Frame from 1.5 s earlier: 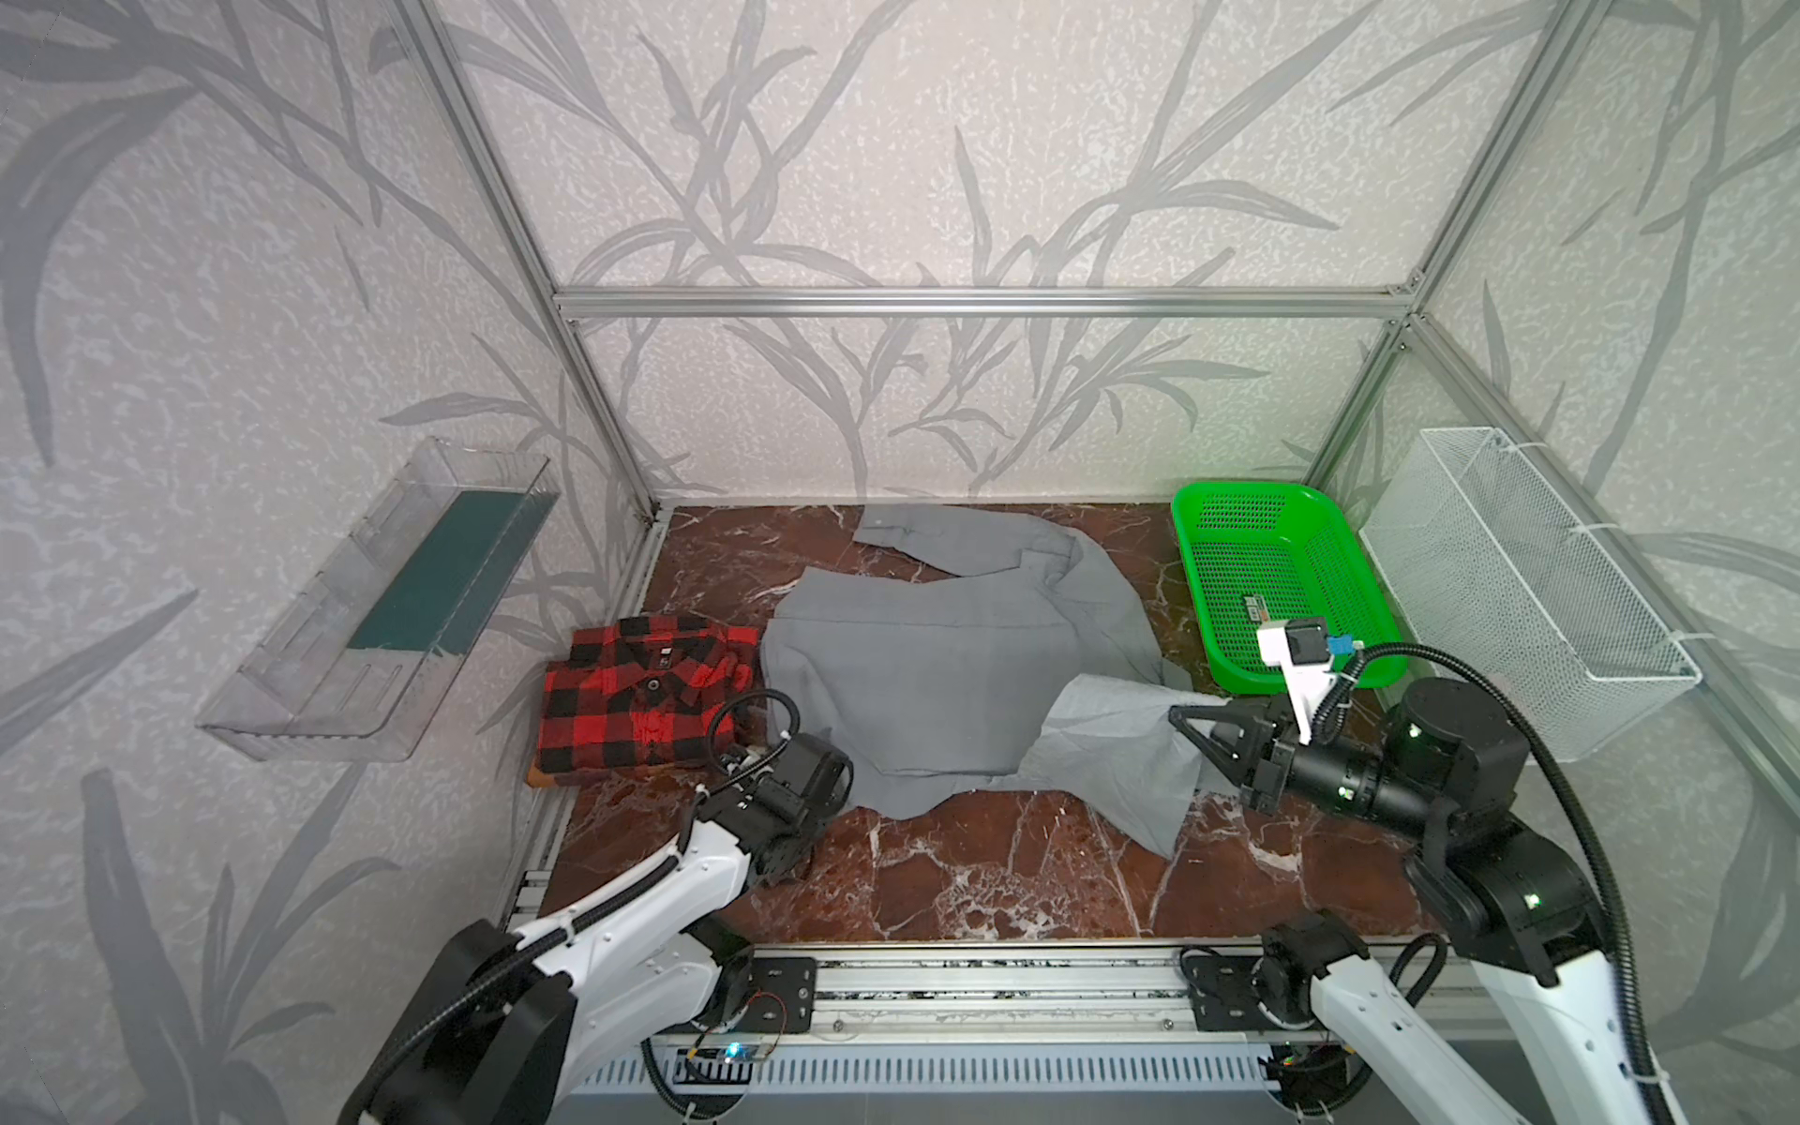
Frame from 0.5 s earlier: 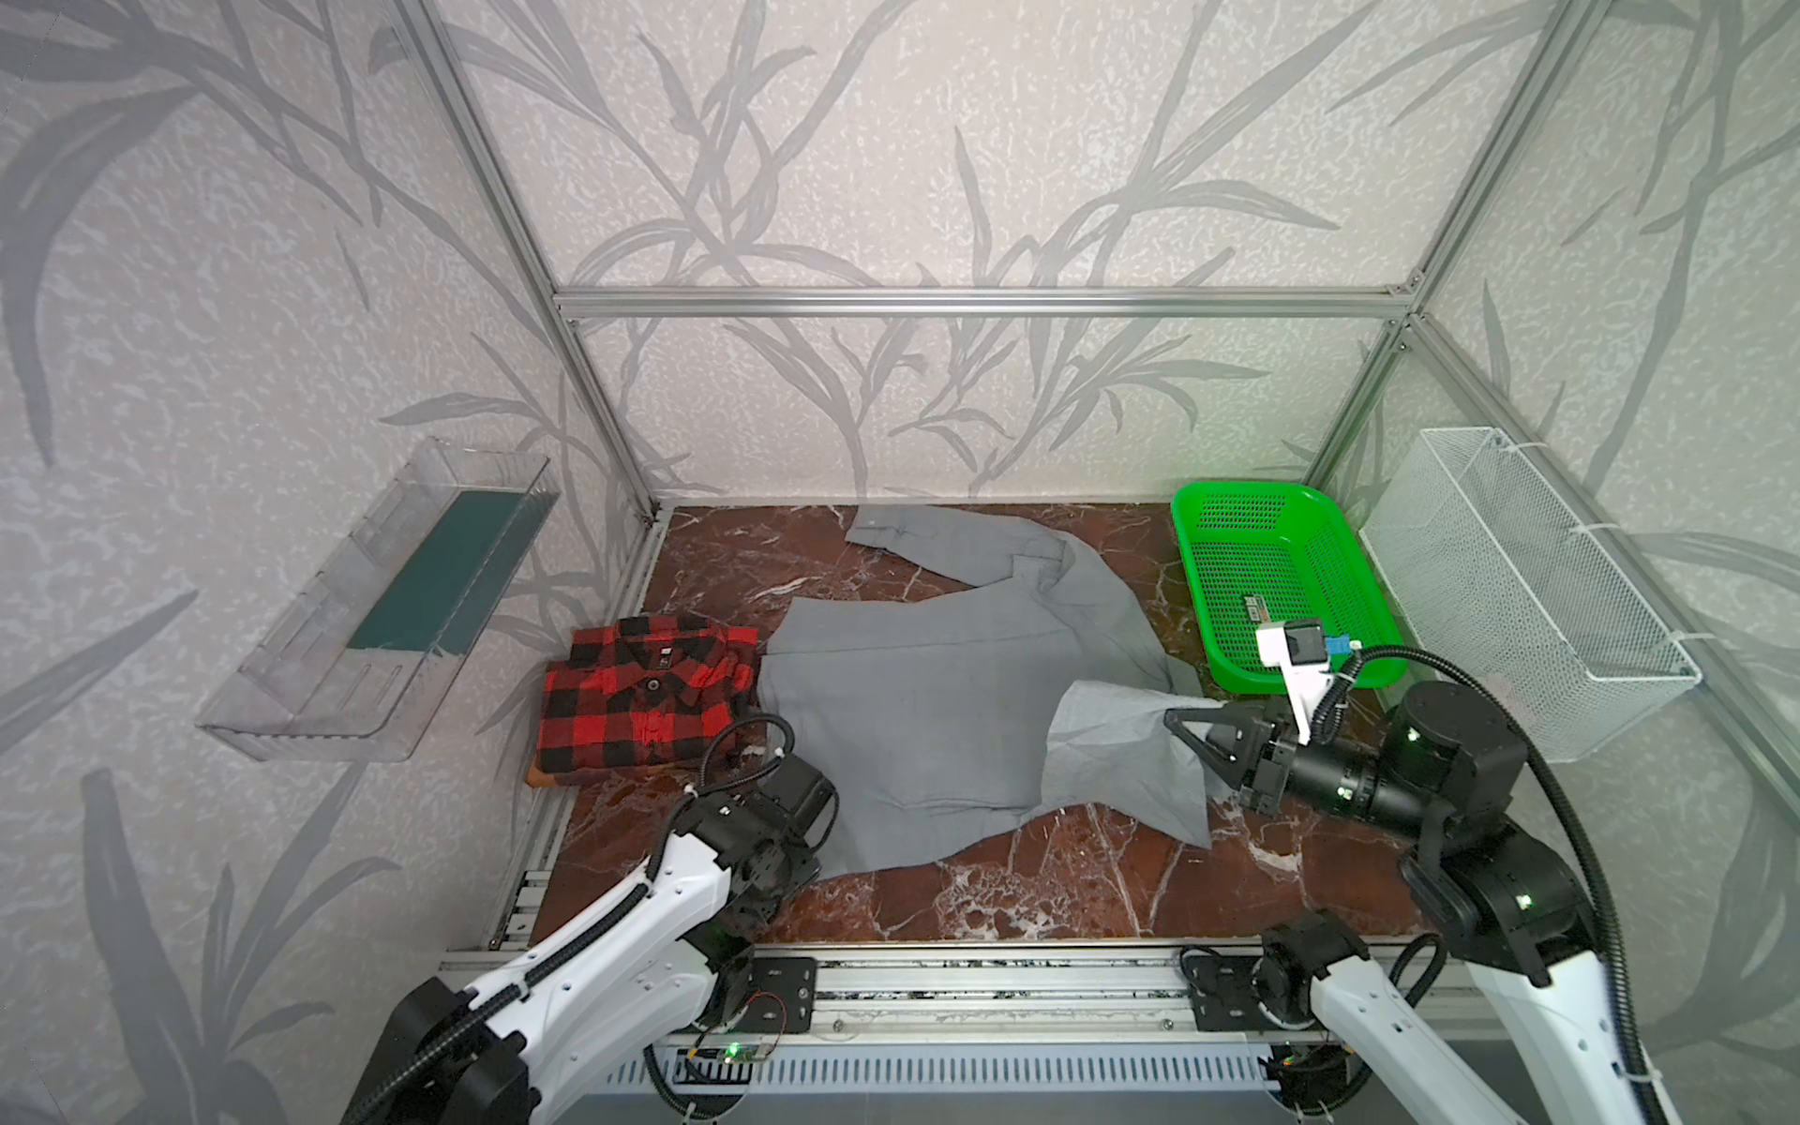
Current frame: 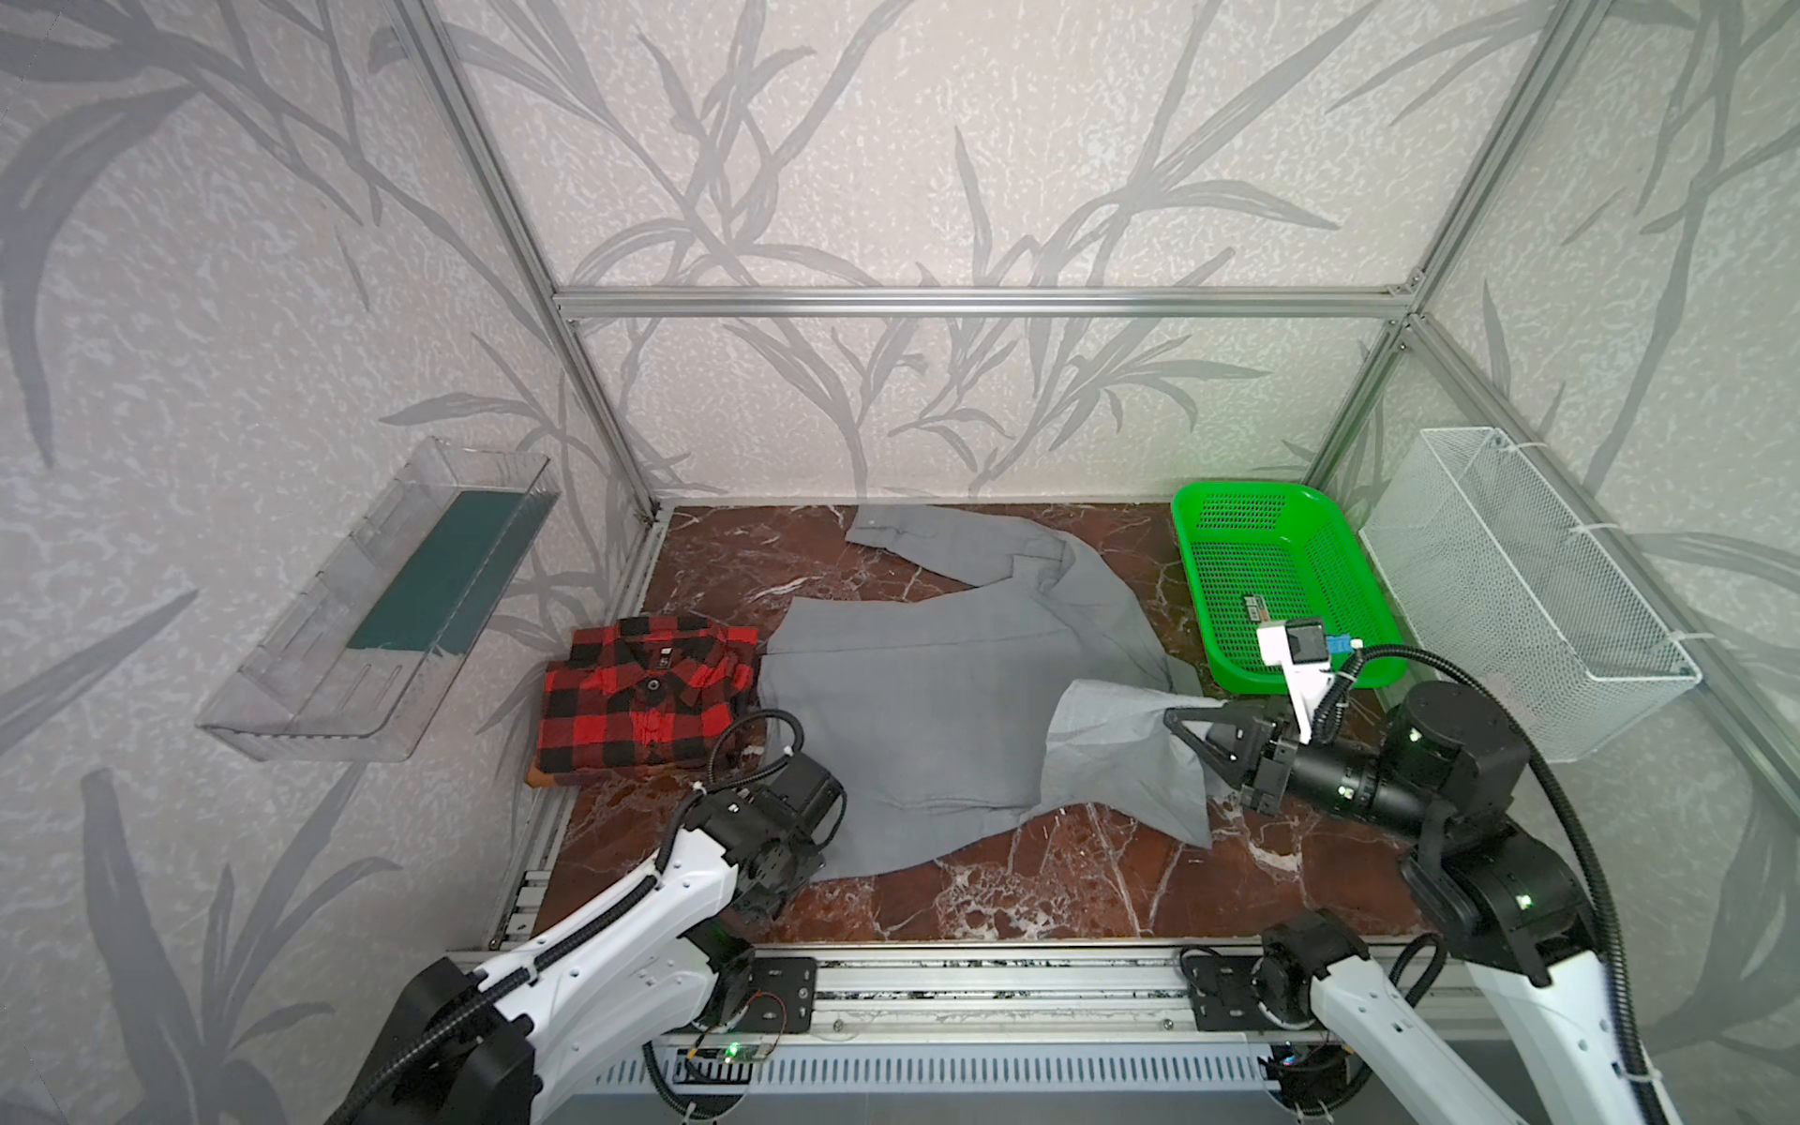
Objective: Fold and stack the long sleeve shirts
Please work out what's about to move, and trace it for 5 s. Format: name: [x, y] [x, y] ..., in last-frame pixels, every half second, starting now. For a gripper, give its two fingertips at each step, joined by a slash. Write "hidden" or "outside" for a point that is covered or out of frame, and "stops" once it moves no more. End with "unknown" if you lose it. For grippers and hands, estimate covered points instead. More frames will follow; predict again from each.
robot's left gripper: [784, 885]/[790, 882] [780, 861]/[780, 861] [756, 838]/[757, 838] [757, 791]/[757, 791] [762, 746]/[762, 746] [753, 746]/[754, 746] [728, 728]/[769, 709] [736, 719]/[785, 692] stops
robot's right gripper: [1147, 697]/[1147, 697] [1161, 699]/[1161, 699] [1172, 681]/[1172, 681] [1156, 602]/[1156, 602] [1134, 561]/[1134, 561] [1126, 555]/[1126, 555] [1127, 565]/[1127, 565] [1075, 590]/[1075, 590] [973, 719]/[984, 709] [979, 727]/[1014, 710] [1044, 693]/[1071, 692]

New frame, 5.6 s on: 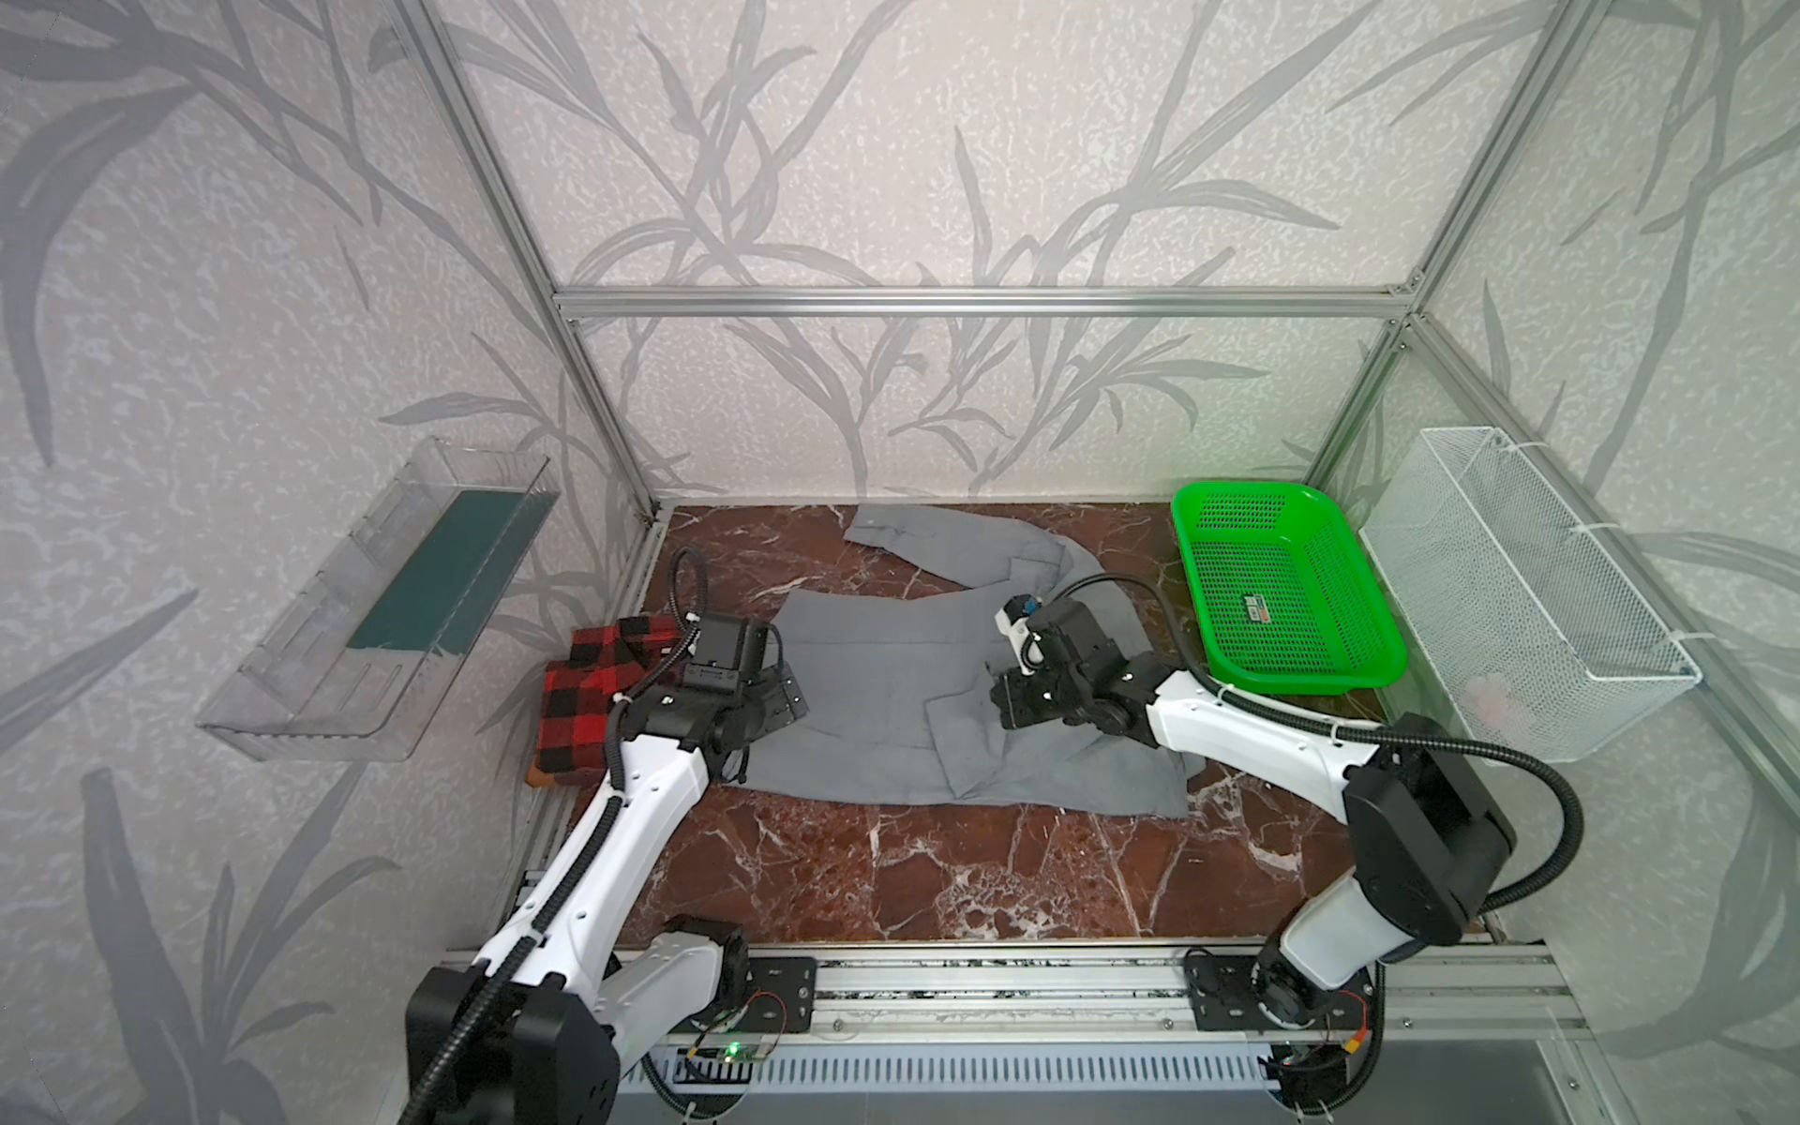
robot's left gripper: [726, 723]/[788, 693] [706, 719]/[776, 682] [698, 718]/[768, 679] [749, 734]/[817, 703] [797, 792]/[863, 767] [813, 773]/[856, 757] [827, 757]/[848, 750] [826, 723]/[826, 723] [779, 743]/[780, 743] [760, 750]/[780, 741] [767, 728]/[815, 708]
robot's right gripper: [992, 694]/[993, 694] [872, 708]/[872, 708] [798, 736]/[829, 725] [980, 638]/[1014, 635] [1073, 687]/[1107, 688] [1080, 694]/[1112, 695] [1081, 703]/[1113, 703] [1087, 702]/[1119, 704] [1094, 726]/[1117, 730] [1092, 746]/[1112, 750] [1107, 746]/[1130, 754]

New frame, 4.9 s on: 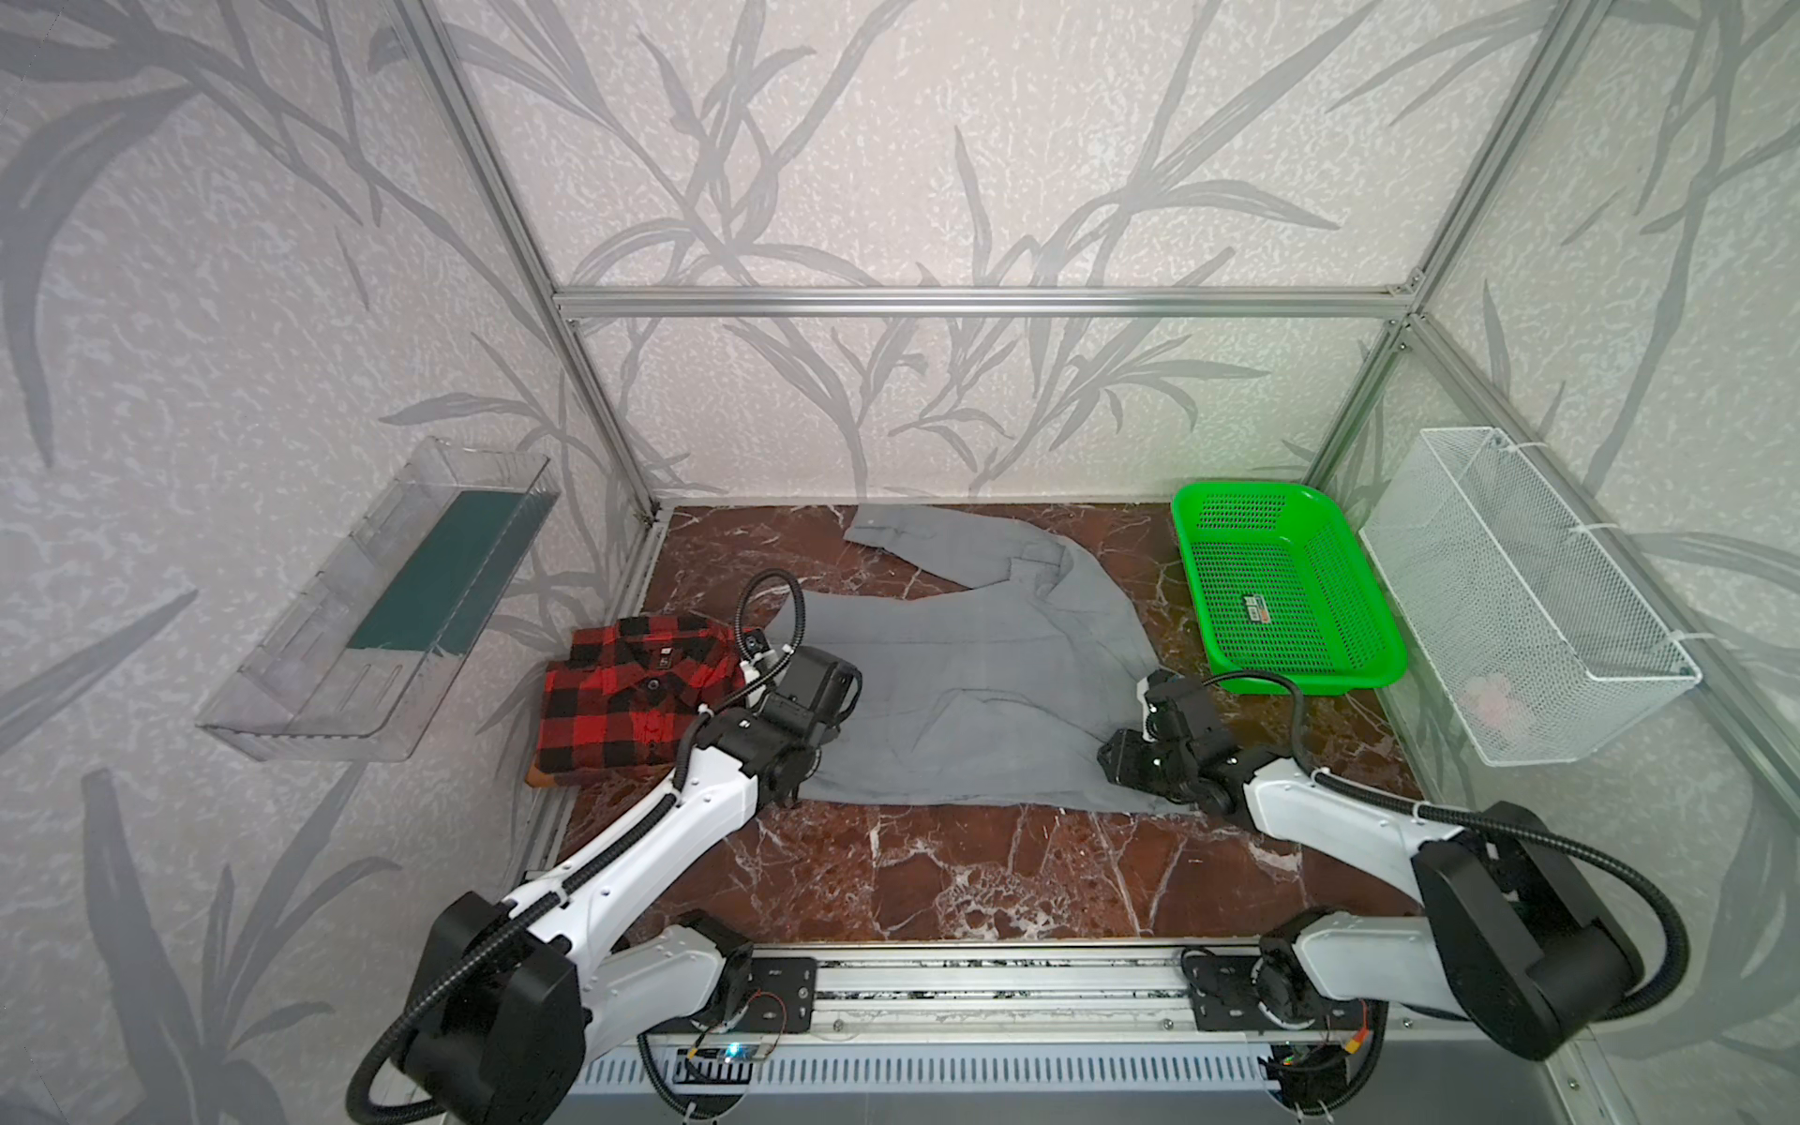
grey long sleeve shirt: [976, 678] [979, 678] [987, 701] [989, 723] stops
robot's left gripper: [760, 722]/[808, 701] [784, 772]/[830, 754] [784, 827]/[828, 799] [776, 747]/[836, 714] [744, 676]/[807, 652] stops
robot's right gripper: [1104, 753]/[1127, 759] [1119, 742]/[1143, 754] [1158, 811]/[1188, 825] [1140, 702]/[1187, 716] [1027, 534]/[1072, 532] [926, 572]/[963, 558] [943, 596]/[976, 582] [963, 593]/[986, 585] [980, 599]/[981, 599] [960, 618]/[979, 609] [902, 622]/[934, 607]

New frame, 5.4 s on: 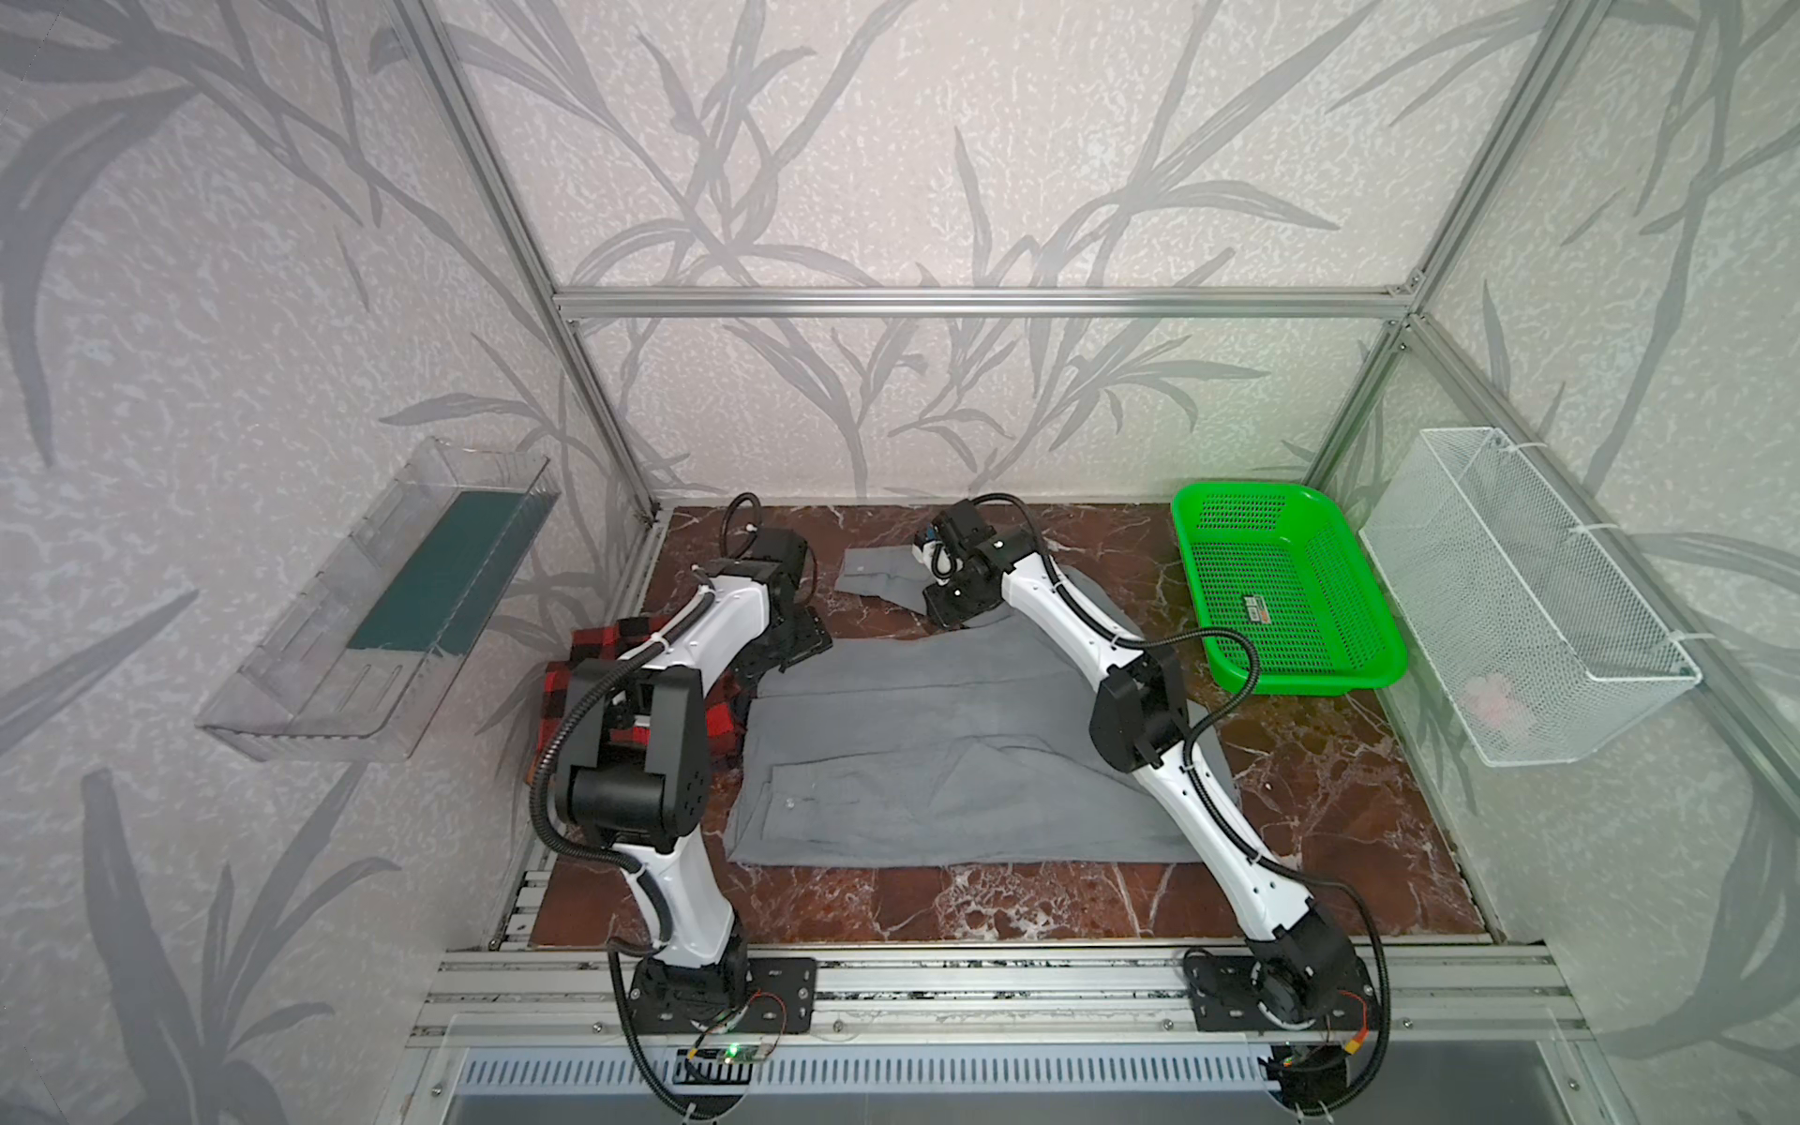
robot's left gripper: [758, 675]/[810, 649] [760, 675]/[812, 649] [760, 675]/[813, 649] [760, 675]/[813, 649] [760, 675]/[812, 649] [751, 673]/[804, 647] [747, 660]/[801, 637] [753, 647]/[803, 627] [774, 649]/[812, 633] [790, 643]/[808, 634] [801, 640]/[801, 640]
robot's right gripper: [931, 619]/[947, 611] [976, 622]/[976, 622] [904, 617]/[939, 602] [891, 633]/[915, 623] [903, 624]/[903, 624] [927, 489]/[927, 489] [996, 394]/[996, 394] [1053, 412]/[1053, 412] [1074, 409]/[1074, 409] stops

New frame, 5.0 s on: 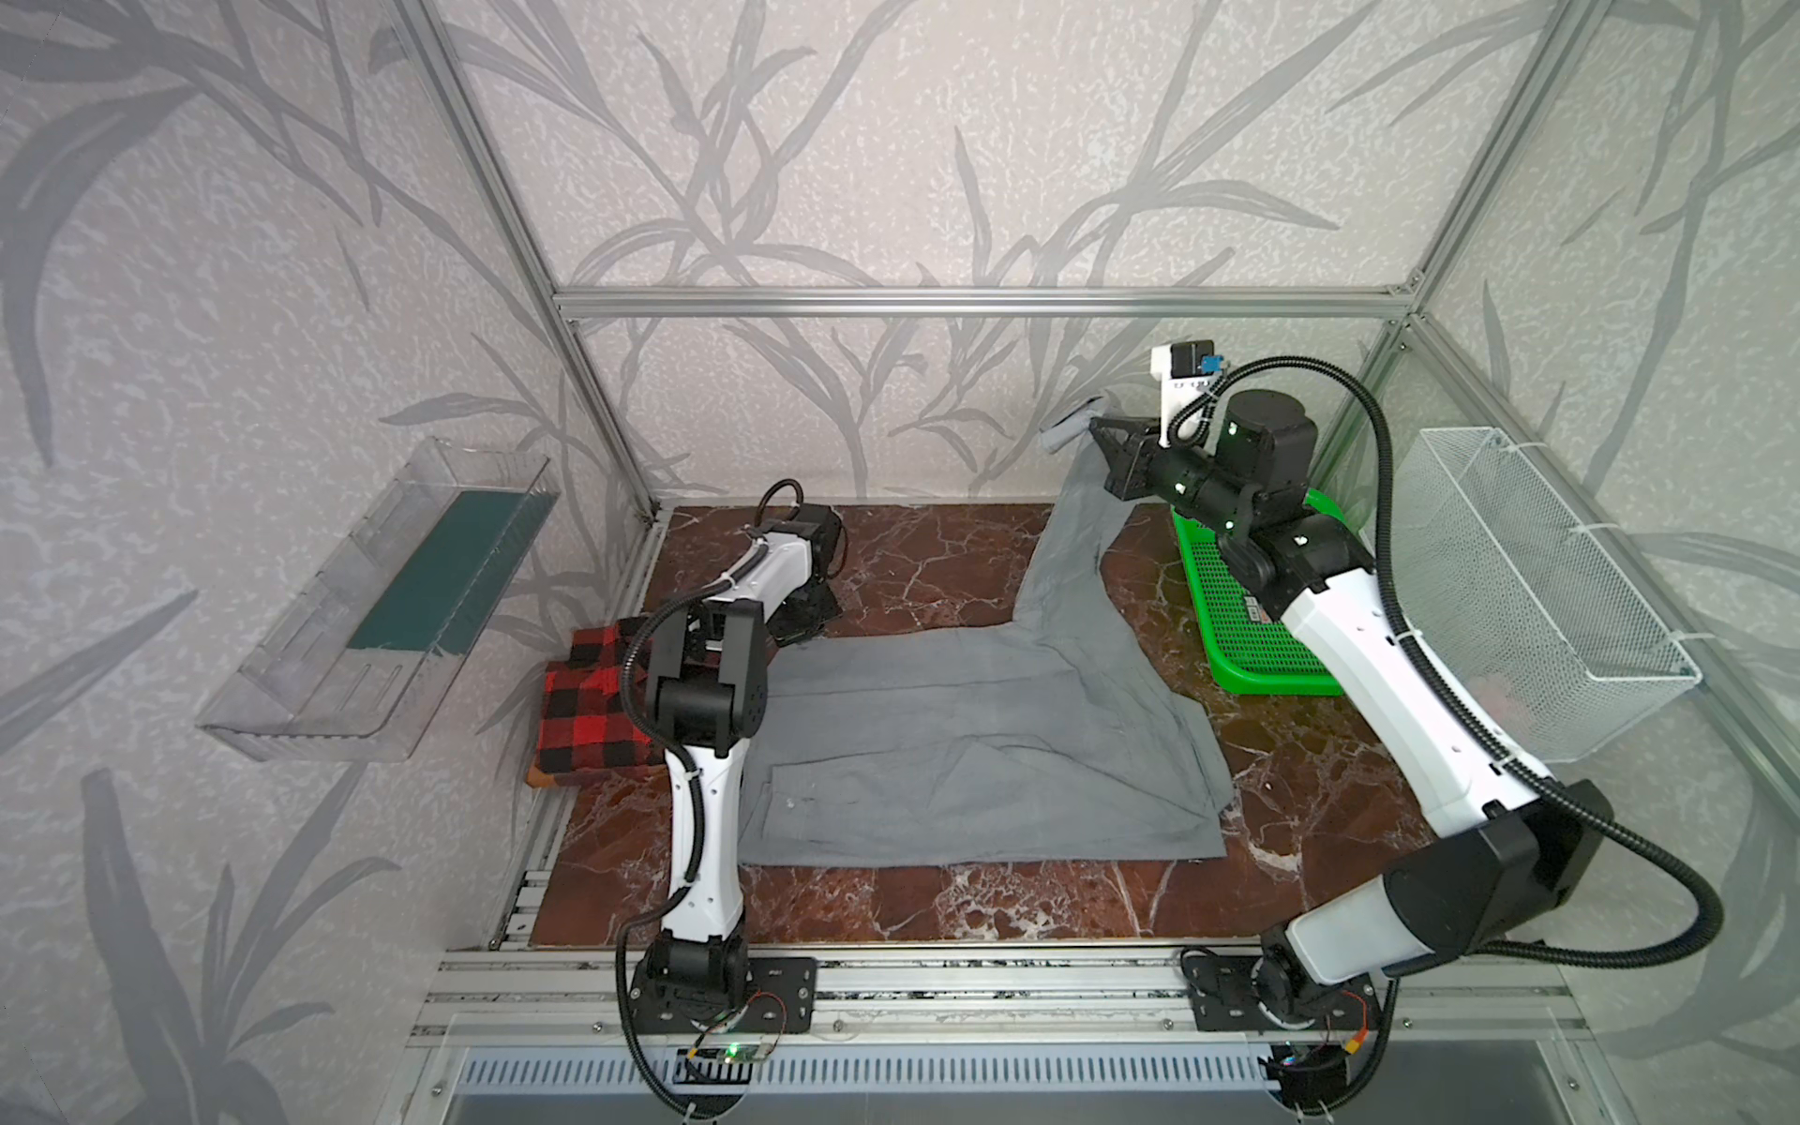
grey long sleeve shirt: [998, 717] [1000, 722] [999, 736] [995, 761] [993, 776] [987, 783] [984, 785] stops
robot's left gripper: [801, 640]/[801, 640] [795, 631]/[796, 631] [784, 649]/[784, 649] [782, 688]/[782, 688] [776, 742]/[776, 742] [778, 769]/[778, 769] [750, 777]/[782, 752] [716, 728]/[772, 688] [720, 714]/[789, 682] [703, 688]/[784, 668] [667, 684]/[756, 669]
robot's right gripper: [1083, 411]/[1083, 411] [1118, 409]/[1119, 409] [1185, 480]/[1185, 480] [1249, 584]/[1250, 583] [1279, 682]/[1279, 682] [1259, 740]/[1259, 740] [1241, 746]/[1242, 746] [1126, 683]/[1126, 683] [981, 659]/[981, 659] [909, 671]/[909, 671] [856, 685]/[856, 684]

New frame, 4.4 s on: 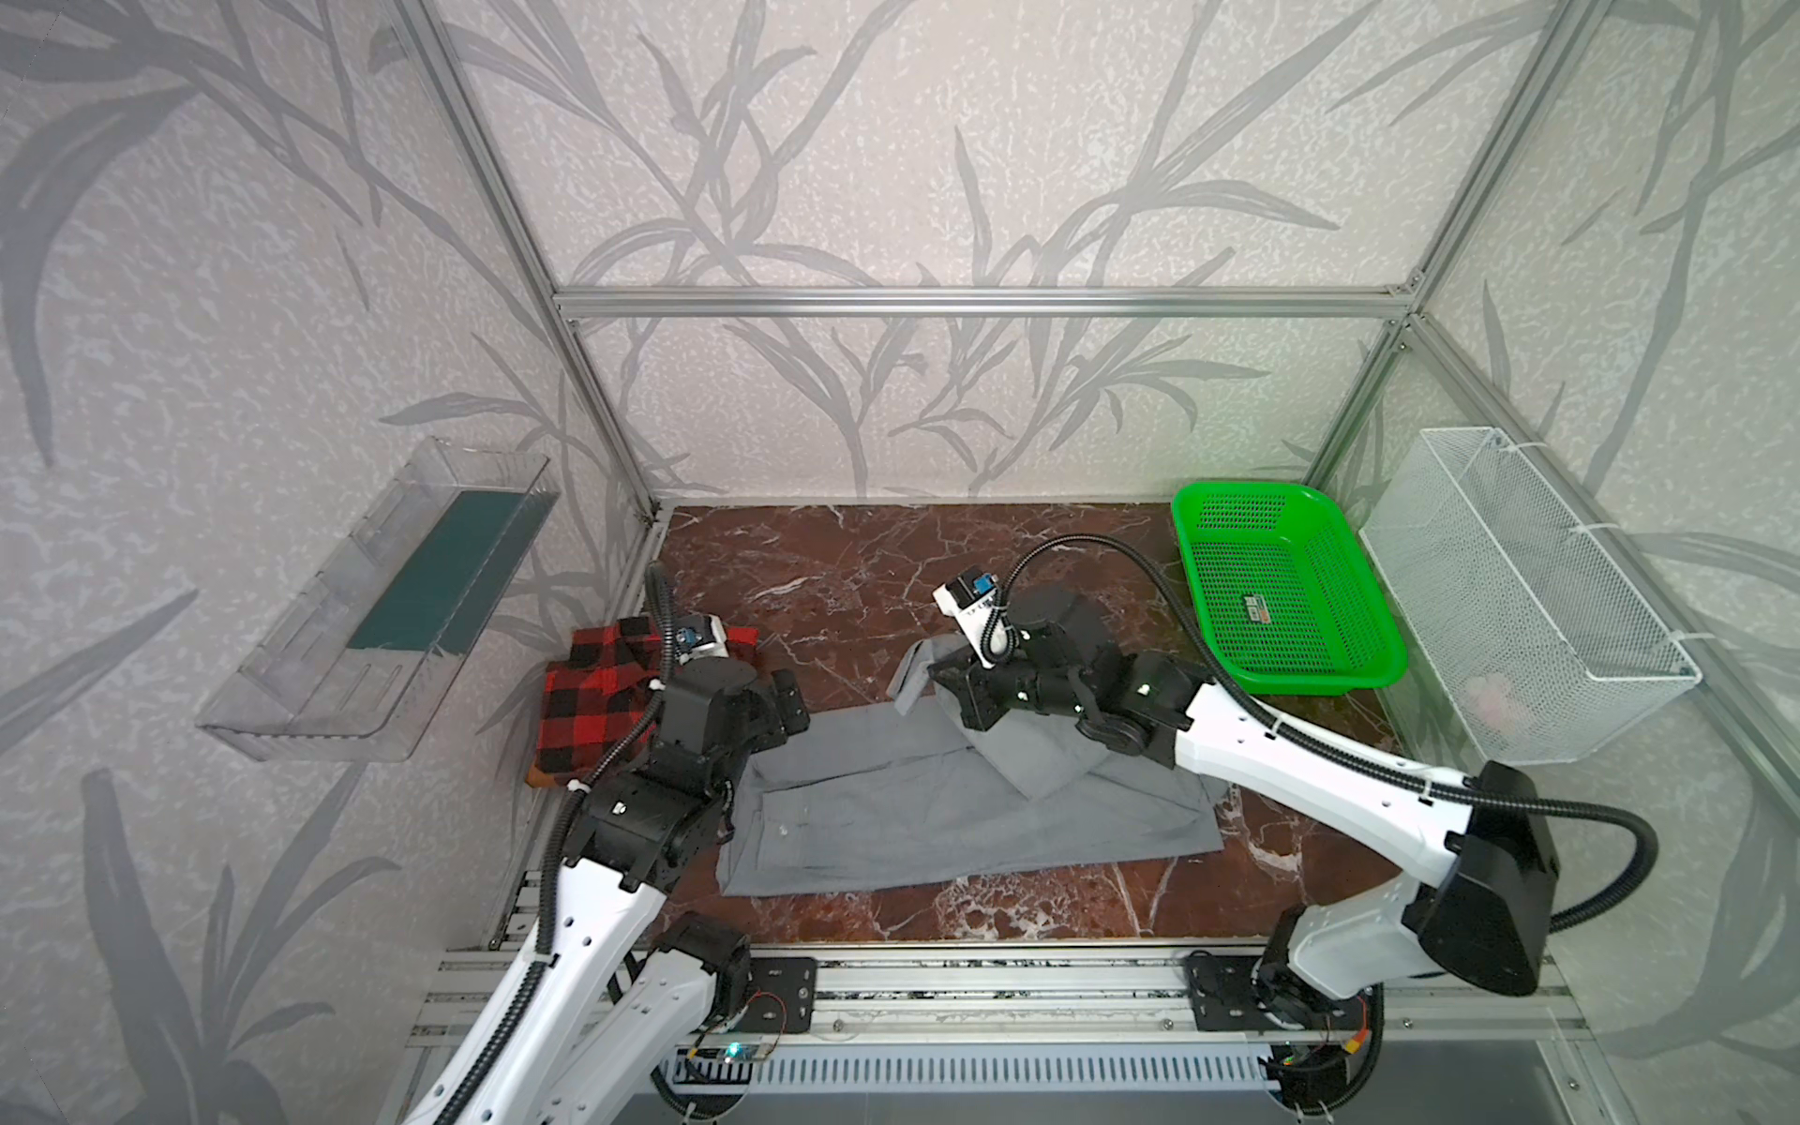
robot's left gripper: [711, 696]/[789, 674] [675, 683]/[762, 669] [661, 695]/[750, 680] [665, 698]/[753, 684] [663, 702]/[751, 686] [781, 757]/[848, 744] [814, 775]/[878, 779] [813, 779]/[858, 787] [823, 773]/[846, 779] [834, 726]/[834, 726] [804, 717]/[804, 717]
robot's right gripper: [922, 664]/[922, 664] [870, 682]/[870, 682] [844, 719]/[844, 719] [853, 745]/[853, 744] [871, 753]/[894, 738] [907, 694]/[937, 681] [1003, 661]/[1032, 652] [1038, 665]/[1066, 656] [1044, 665]/[1072, 655] [1048, 667]/[1075, 656] [1039, 693]/[1065, 688]

